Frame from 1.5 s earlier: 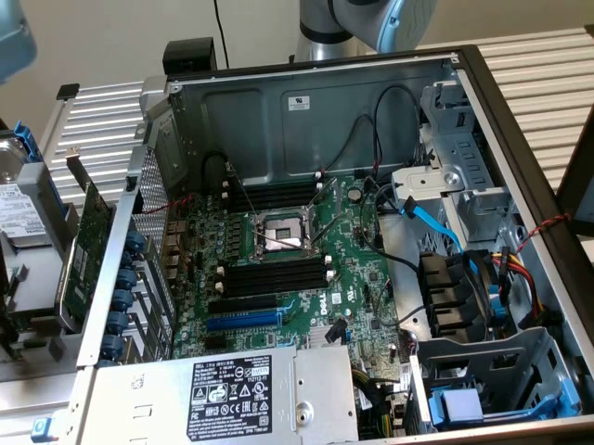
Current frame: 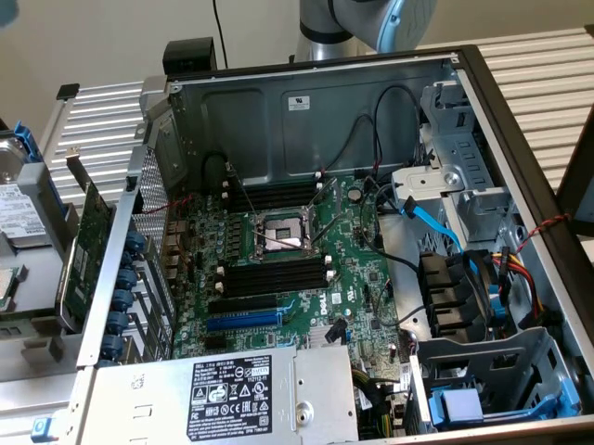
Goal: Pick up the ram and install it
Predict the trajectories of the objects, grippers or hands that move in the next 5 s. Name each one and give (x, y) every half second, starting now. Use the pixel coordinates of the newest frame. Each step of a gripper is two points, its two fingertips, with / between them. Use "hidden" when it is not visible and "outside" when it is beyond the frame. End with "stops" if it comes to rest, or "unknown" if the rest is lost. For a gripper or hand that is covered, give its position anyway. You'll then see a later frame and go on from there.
green RAM stick: (9, 330) (9, 313) (9, 296) (10, 280) (13, 262) (15, 243) (18, 220) (21, 202) (25, 188) (29, 173) (48, 168)
black robot gripper: outside outside outside outside outside outside (1, 212)/(2, 207) (9, 203)/(10, 197) (23, 187)/(24, 182) (36, 172)/(37, 166) (61, 165)/(62, 160)

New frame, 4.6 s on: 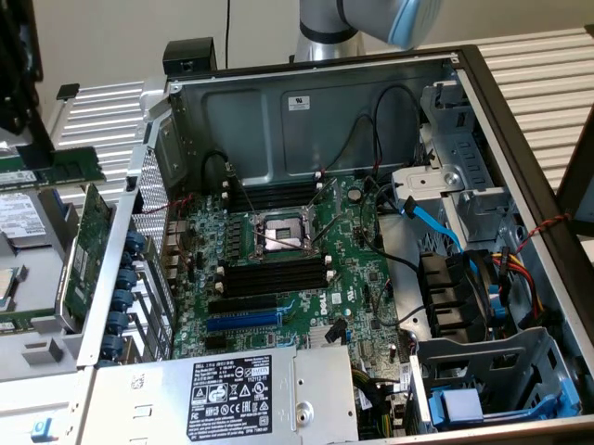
green RAM stick: (30, 171) (53, 167) (76, 164) (99, 159) (121, 154) (141, 147) (157, 141) (171, 134) (188, 125) (205, 116) (218, 112)
black robot gripper: (39, 169)/(40, 163) (66, 164)/(67, 159) (92, 160)/(93, 155) (116, 155)/(117, 149) (139, 149)/(140, 144) (159, 143)/(160, 137) (176, 136)/(177, 130) (190, 129)/(191, 123) (207, 120)/(208, 114) (223, 111)/(224, 106) (236, 108)/(236, 102)

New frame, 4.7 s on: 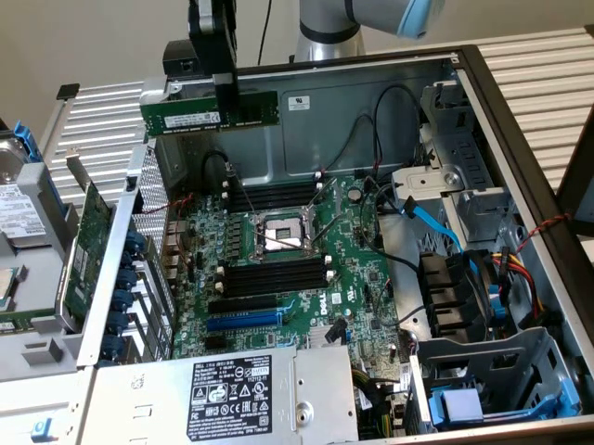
green RAM stick: (211, 113) (223, 111) (231, 113) (238, 119) (244, 127) (247, 132) (248, 135) (251, 142) (254, 149) (255, 157) (256, 164)
black robot gripper: (229, 109)/(229, 104) (241, 107)/(241, 101) (249, 109)/(249, 103) (255, 114)/(255, 108) (261, 123)/(261, 117) (264, 128)/(264, 122) (265, 131)/(265, 125) (268, 137)/(268, 132) (270, 144)/(270, 139) (272, 153)/(272, 147) (273, 159)/(273, 154)

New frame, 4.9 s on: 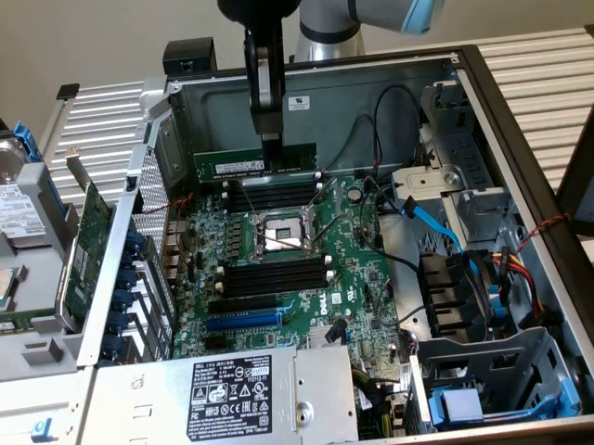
green RAM stick: (256, 163) (257, 166) (257, 173) (259, 181) (262, 187) (265, 193) (266, 202) (268, 211) (269, 218) (270, 223) (270, 229)
black robot gripper: (273, 159)/(273, 153) (274, 162)/(274, 156) (274, 168)/(274, 163) (275, 176)/(275, 171) (278, 182)/(278, 177) (281, 188)/(281, 183) (282, 198)/(282, 193) (284, 207)/(284, 201) (285, 213)/(285, 208) (285, 219)/(285, 213) (285, 226)/(285, 220)

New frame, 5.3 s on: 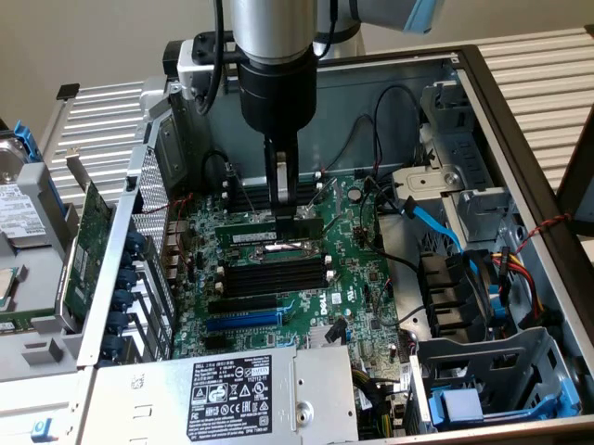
green RAM stick: (270, 234) (268, 237) (268, 239) (270, 241) (271, 242) (272, 243) (272, 245) (273, 246) (273, 249) (274, 252) (274, 256)
black robot gripper: (285, 230)/(285, 224) (283, 234)/(283, 229) (284, 236)/(284, 231) (285, 238)/(285, 232) (287, 239)/(287, 234) (287, 241)/(287, 235) (287, 242)/(287, 236) (288, 243)/(288, 237) (288, 246)/(288, 240) (288, 250)/(288, 244) (289, 253)/(289, 248)

